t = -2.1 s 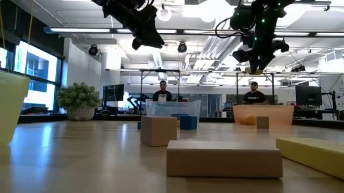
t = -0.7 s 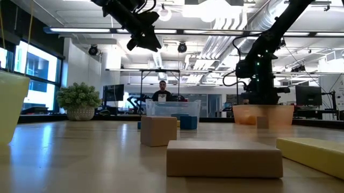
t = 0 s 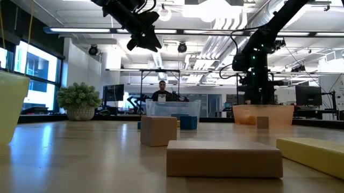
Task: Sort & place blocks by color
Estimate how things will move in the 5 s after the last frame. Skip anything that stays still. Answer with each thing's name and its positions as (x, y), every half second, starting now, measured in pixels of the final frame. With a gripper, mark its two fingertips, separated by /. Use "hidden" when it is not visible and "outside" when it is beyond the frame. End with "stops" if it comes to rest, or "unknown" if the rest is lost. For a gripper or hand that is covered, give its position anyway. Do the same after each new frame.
robot's left gripper: (157, 50)/(160, 47) (160, 46)/(164, 40) (170, 39)/(174, 32) (172, 31)/(177, 22) (171, 30)/(177, 20) (172, 56)/(182, 46) (166, 87)/(180, 79) (159, 99)/(174, 92) (159, 98)/(173, 90) (165, 103)/(185, 91) (159, 134)/(180, 128)
robot's right gripper: (258, 109)/(265, 108) (247, 94)/(253, 94) (233, 74)/(239, 75) (216, 52)/(222, 54) (221, 48)/(226, 49) (219, 47)/(225, 48) (219, 47)/(225, 48) (219, 47)/(225, 48) (219, 46)/(225, 48) stops

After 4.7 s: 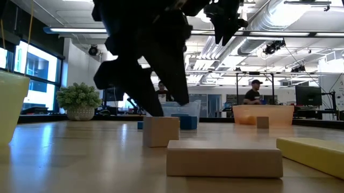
tan cube: (161, 132) (156, 132) (153, 130) (130, 97) (70, 26) hidden hidden hidden hidden hidden hidden
robot's left gripper: (164, 121)/(185, 112) (155, 135)/(173, 130) (155, 143)/(163, 143) (133, 109)/(138, 108) (80, 42)/(80, 35) outside outside outside outside outside outside
robot's right gripper: (217, 45)/(223, 46) (217, 45)/(223, 46) (217, 45)/(222, 46) (217, 45)/(222, 46) (217, 44)/(222, 46) (216, 43)/(220, 46) (210, 42)/(213, 46) (190, 44)/(191, 50) (182, 60)/(181, 66) (162, 62)/(160, 67) (152, 73)/(152, 79)

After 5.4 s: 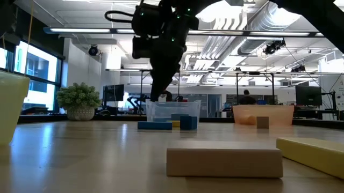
flat blue block: (155, 125) (155, 125) (157, 124) (161, 115) (165, 101) (169, 87) (175, 97) (182, 107) (182, 114) (181, 117) (181, 117)
robot's left gripper: outside outside outside (51, 42)/(50, 37) (77, 47)/(78, 47) (88, 52)/(94, 54) (119, 51)/(126, 50) (132, 61)/(138, 58) (148, 73)/(153, 70) (160, 77)/(164, 74) (163, 99)/(167, 95)
robot's right gripper: (153, 97)/(153, 101) (158, 125)/(158, 124) (160, 128)/(160, 128) (157, 107)/(158, 108) (155, 82)/(156, 83) (169, 88)/(171, 88) (181, 106)/(182, 106) (182, 110)/(185, 110) (179, 95)/(182, 95) (188, 72)/(192, 72) (193, 51)/(197, 52)

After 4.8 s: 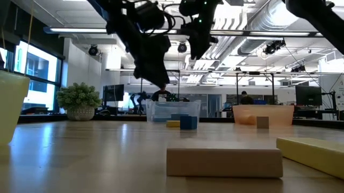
flat yellow block: (173, 124) (173, 124) (173, 124) (173, 124) (173, 124) (174, 124) (173, 110) (172, 87) (171, 64) (156, 49) (144, 40)
robot's left gripper: (163, 89)/(168, 85) (166, 103)/(171, 101) (169, 113)/(174, 112) (170, 120)/(175, 119) (169, 125)/(175, 125) (171, 125)/(175, 127) (171, 124)/(174, 124) (175, 94)/(178, 93) (168, 66)/(171, 64) (150, 51)/(152, 50) (137, 42)/(139, 42)
robot's right gripper: (192, 59)/(197, 60) (191, 47)/(196, 48) (190, 47)/(195, 48) (190, 47)/(195, 48) (190, 47)/(195, 48) (190, 47)/(195, 48) (191, 47)/(195, 48) (194, 50)/(197, 50) (186, 46)/(189, 48) (177, 38)/(181, 42) (167, 28)/(173, 36)

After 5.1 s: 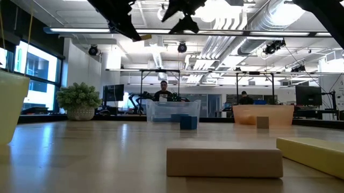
flat yellow block: (142, 38) (148, 28) (152, 19) (155, 20) (162, 30) (190, 50) (218, 69) (245, 89) (248, 100) (250, 109) hidden
robot's left gripper: (137, 39)/(139, 39) (144, 28)/(145, 28) (148, 21)/(149, 21) (149, 21)/(150, 21) (148, 22)/(150, 21) (147, 22)/(152, 18) (147, 22)/(152, 18) (147, 22)/(151, 19) (146, 23)/(151, 20) (145, 26)/(149, 23) (145, 26)/(149, 23)
robot's right gripper: (162, 22)/(169, 33) (151, 8)/(159, 22) (151, 12)/(159, 23) (154, 15)/(155, 17) (163, 26)/(164, 27) (198, 46)/(199, 47) (218, 64)/(219, 64) (242, 87)/(243, 87) (243, 100)/(244, 100) (245, 107)/(247, 107) (246, 107)/(253, 108)

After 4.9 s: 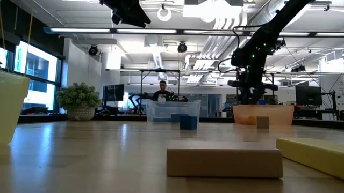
robot's left gripper: (145, 26)/(149, 23) (143, 29)/(147, 27) (141, 32)/(145, 30) (142, 32)/(145, 30) (141, 32)/(145, 30) (140, 35)/(145, 27) (143, 23)/(148, 10) (138, 12)/outside (135, 6)/outside (136, 7)/outside (138, 11)/outside
robot's right gripper: (245, 107)/(251, 108) (247, 94)/(254, 94) (248, 84)/(255, 84) (257, 76)/(267, 78) (300, 55)/(301, 63) outside outside outside outside outside outside

